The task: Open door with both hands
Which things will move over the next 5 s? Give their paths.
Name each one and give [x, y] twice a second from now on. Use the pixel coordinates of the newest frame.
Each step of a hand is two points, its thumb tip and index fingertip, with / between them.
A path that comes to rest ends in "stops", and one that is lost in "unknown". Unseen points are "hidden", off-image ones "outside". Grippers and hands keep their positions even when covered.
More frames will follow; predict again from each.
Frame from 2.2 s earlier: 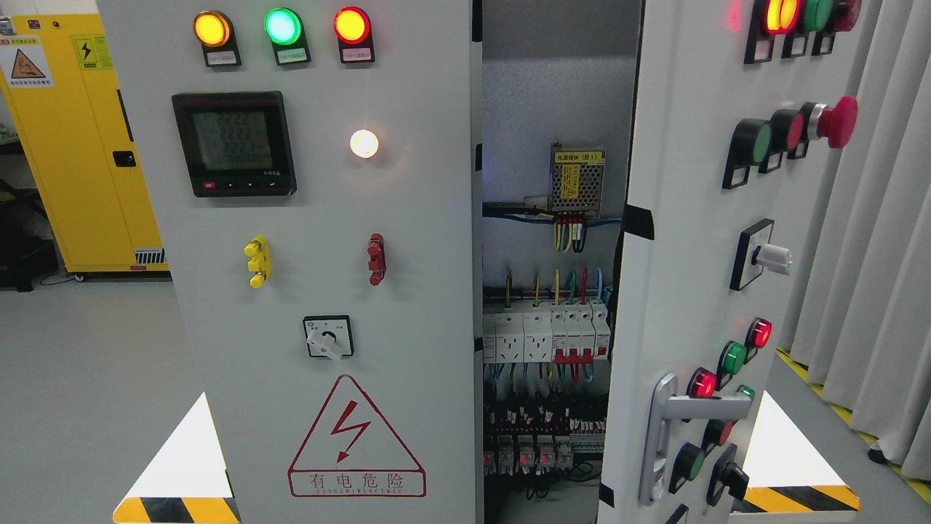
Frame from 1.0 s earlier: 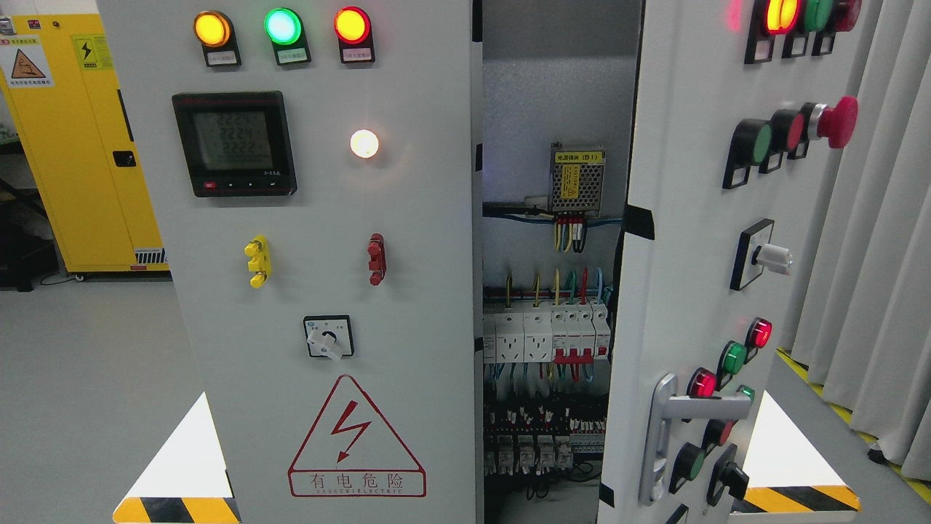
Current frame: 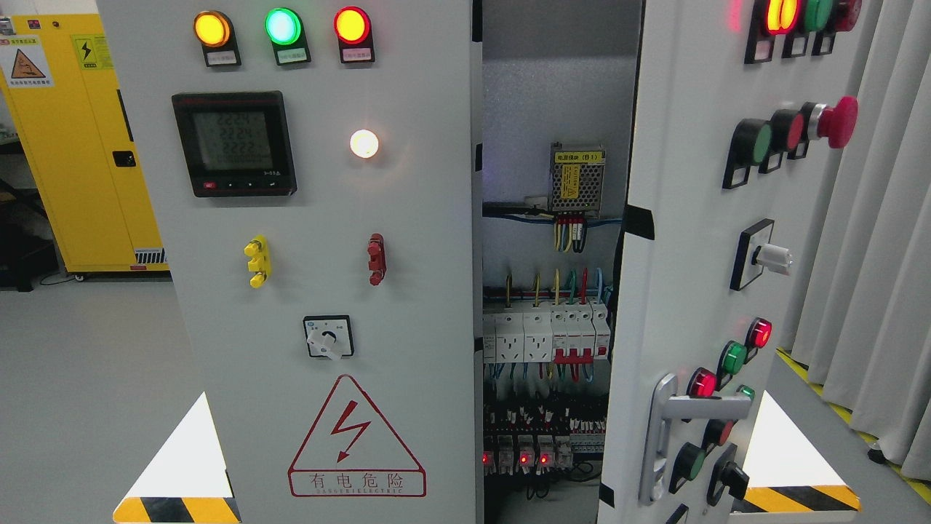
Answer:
grey cabinet door with buttons and handle: [717, 255] [717, 255] [717, 255] [717, 255] [717, 255] [717, 255] [717, 255] [720, 255] [738, 256] [756, 258] [792, 263]
left robot hand: outside outside outside [262, 461]/[412, 467] [288, 365]/[440, 384] [334, 288]/[483, 319] [410, 241]/[549, 281] [482, 204]/[611, 251] [539, 205]/[655, 257] [595, 207]/[700, 262] [630, 202]/[756, 260]

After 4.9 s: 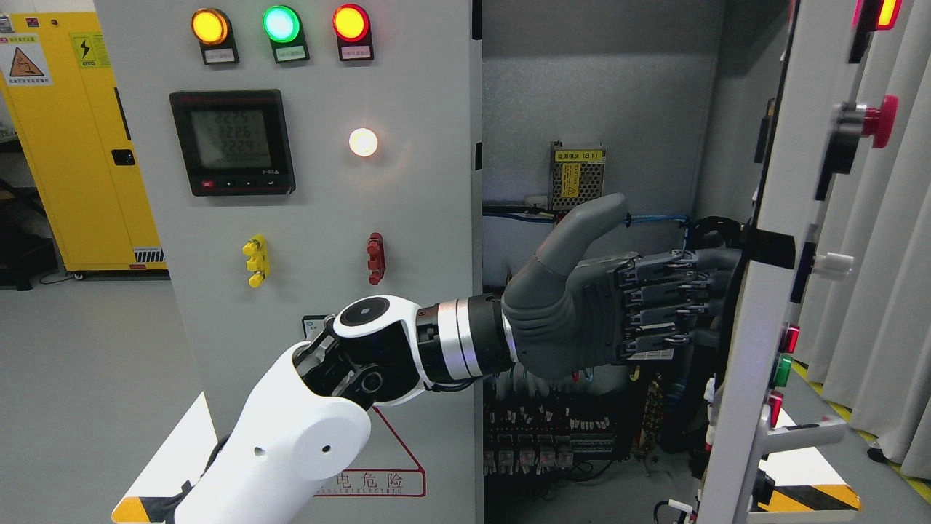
grey cabinet door with buttons and handle: [786, 262] [819, 265] [842, 268] [857, 272] [869, 277] [873, 280] stops
left robot hand: [621, 201]/[745, 258] [673, 210]/[809, 269] [722, 213]/[852, 266] [784, 229]/[904, 281] [880, 240]/[928, 292] [912, 244]/[930, 297] [926, 246]/[930, 301] [930, 253]/[930, 308] [930, 259]/[930, 318] [898, 265]/[906, 319] [713, 369]/[766, 395]

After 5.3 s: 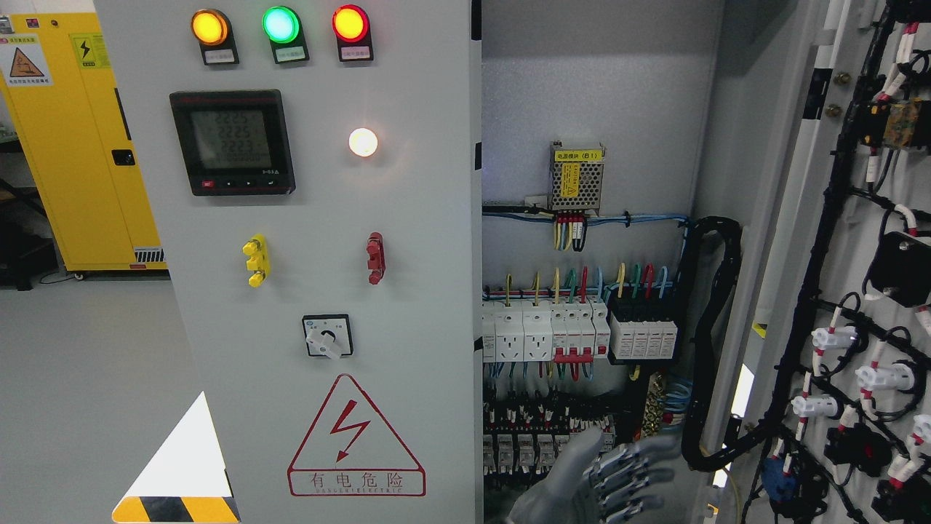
robot's left hand: [644, 467] outside outside outside outside outside outside outside outside outside outside
robot's right hand: outside outside outside outside outside outside outside outside outside outside [562, 490]

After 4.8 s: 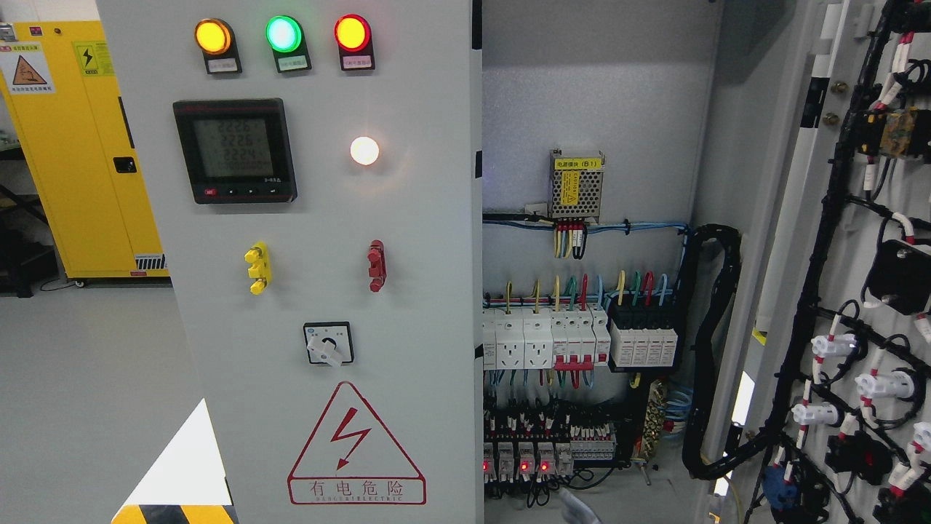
right robot hand: [608, 523]/[561, 491] [593, 452]/[554, 388] [576, 366]/[545, 319] [557, 309]/[529, 276] [543, 271]/[518, 246] [531, 256]/[505, 236] [535, 252]/[500, 235] [539, 250]/[499, 237] [537, 250]/[493, 240] [529, 246]/[478, 237] [529, 242]/[472, 236]

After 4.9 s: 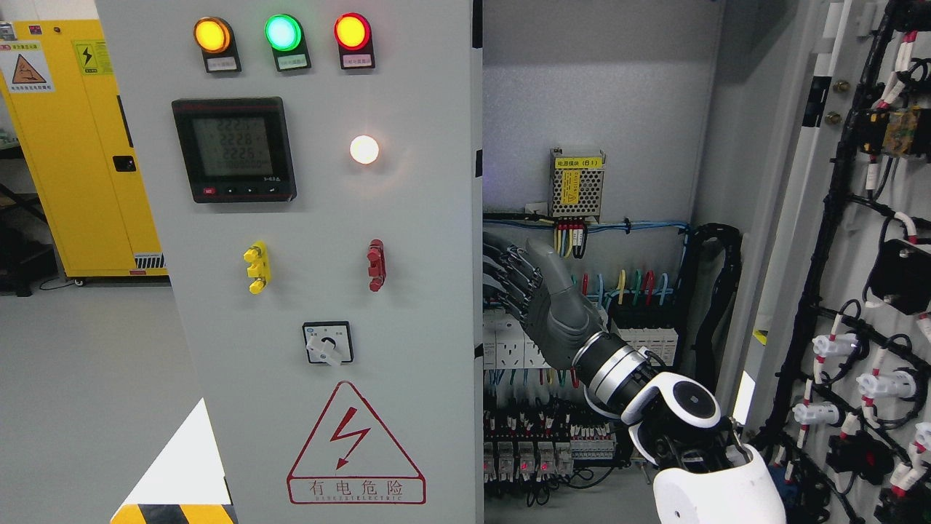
right robot hand: [529, 242]/[473, 234] [525, 246]/[467, 242] [525, 242]/[464, 239] [524, 242]/[464, 243] [524, 241]/[463, 243] [527, 240]/[463, 243] [528, 240]/[462, 243] [530, 240]/[462, 243] [530, 240]/[461, 244] [524, 242]/[458, 250] [511, 250]/[445, 261]

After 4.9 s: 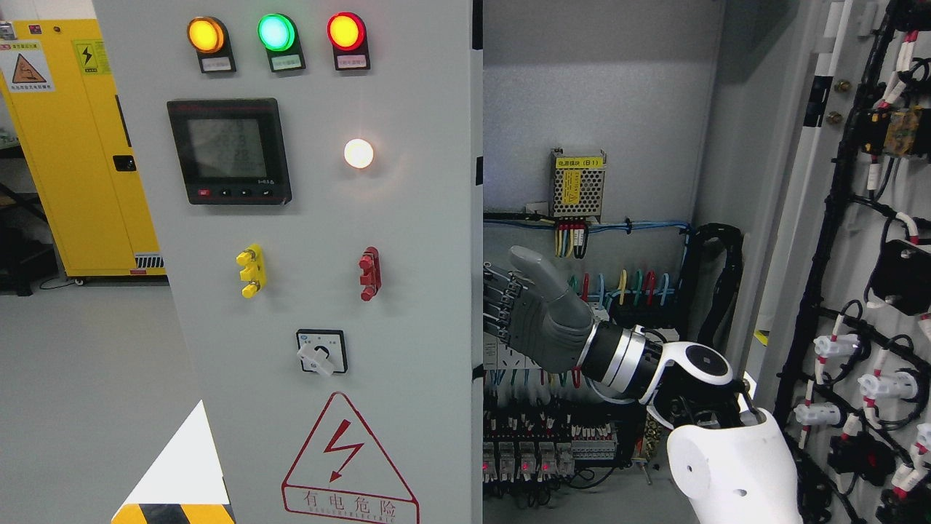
grey cabinet door with meter and warning sign: [317, 253] [223, 249] [104, 256] [85, 281] stops
right robot hand: [512, 250]/[448, 262] [508, 258]/[436, 265] [498, 291]/[422, 294] [469, 346]/[390, 349] [418, 418]/[337, 421] [377, 475]/[292, 477] outside outside outside outside outside

